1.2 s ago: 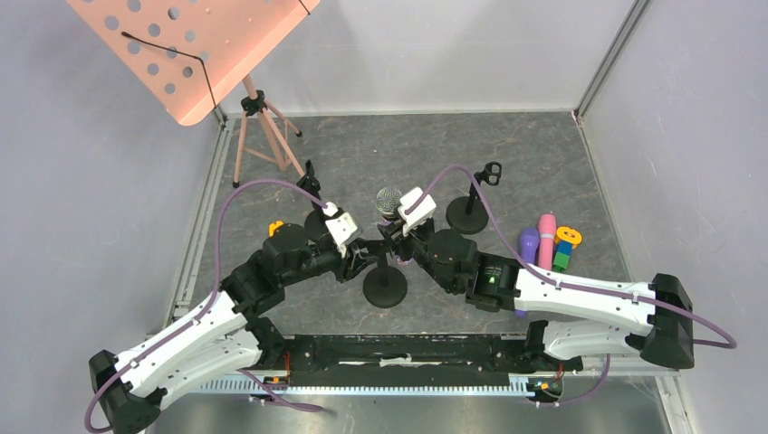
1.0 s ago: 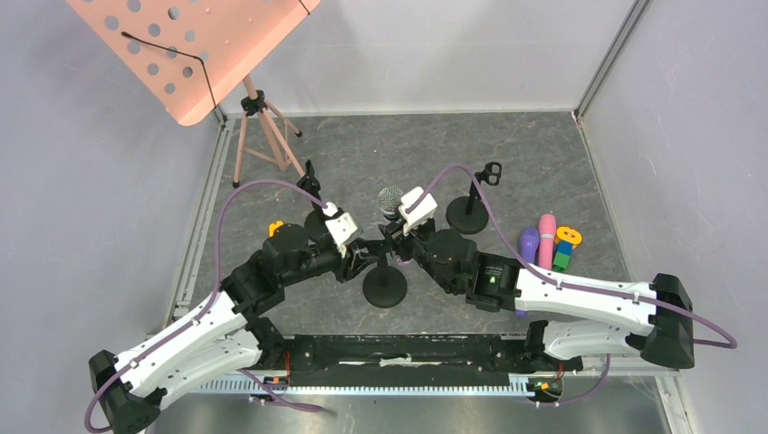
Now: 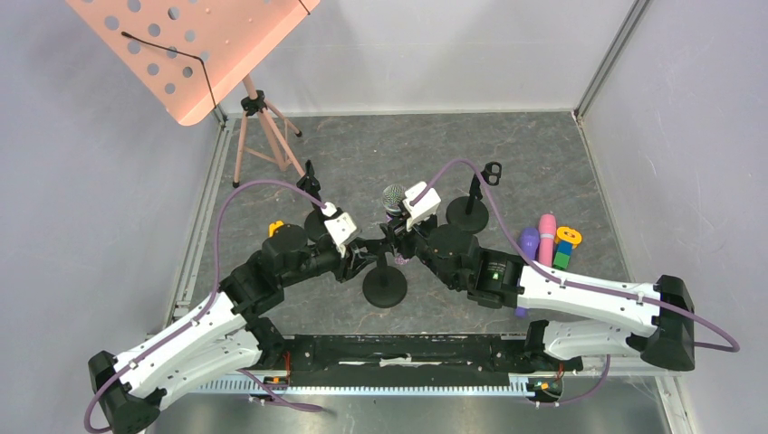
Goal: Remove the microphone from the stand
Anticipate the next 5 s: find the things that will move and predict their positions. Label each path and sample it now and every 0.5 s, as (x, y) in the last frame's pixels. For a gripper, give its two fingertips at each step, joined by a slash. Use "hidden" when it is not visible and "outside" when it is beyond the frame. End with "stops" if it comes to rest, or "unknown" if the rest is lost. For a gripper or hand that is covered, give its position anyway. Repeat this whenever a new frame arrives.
glittery purple microphone: (397, 224) (398, 224) (400, 222) (400, 222) (400, 224) (421, 227) (447, 240) (472, 247) (486, 256) (491, 263) (492, 265)
robot's left gripper: (369, 244)/(377, 256) (367, 242)/(376, 258) (372, 250)/(374, 253) (368, 237)/(382, 261) (369, 244)/(375, 255) (365, 237)/(381, 263) (355, 231)/(377, 262) (348, 231)/(371, 260) stops
robot's right gripper: (383, 221)/(399, 211) (384, 220)/(399, 210) (385, 218)/(401, 209) (384, 219)/(399, 209) (385, 220)/(401, 211) (410, 222)/(426, 214) (432, 236)/(447, 230) (462, 247)/(476, 243) (468, 239)/(482, 238) (483, 256)/(502, 257) (483, 251)/(504, 252)

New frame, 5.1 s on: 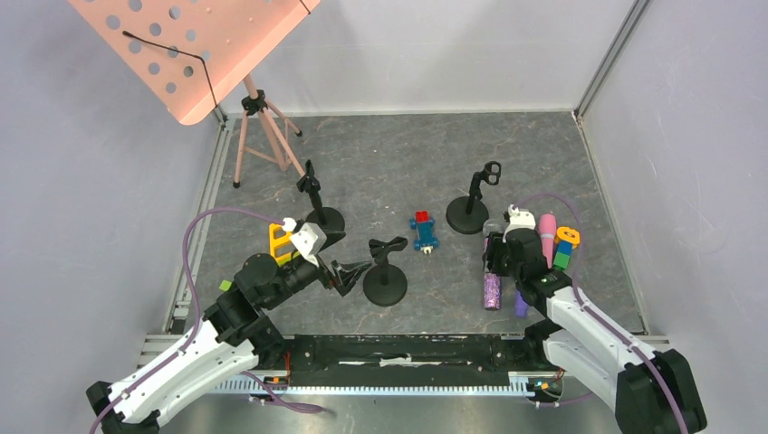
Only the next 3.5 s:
robot's left gripper: (346, 234)/(370, 260) (346, 234)/(370, 260) (340, 231)/(366, 255) (302, 214)/(336, 225) (252, 216)/(292, 210) (222, 210)/(257, 194) stops
robot's right gripper: (485, 256)/(501, 256) (493, 256)/(506, 257) (487, 251)/(513, 253) (492, 231)/(524, 232) (515, 213)/(552, 218) (527, 187)/(568, 192) (555, 143)/(598, 148) (525, 189)/(563, 190)

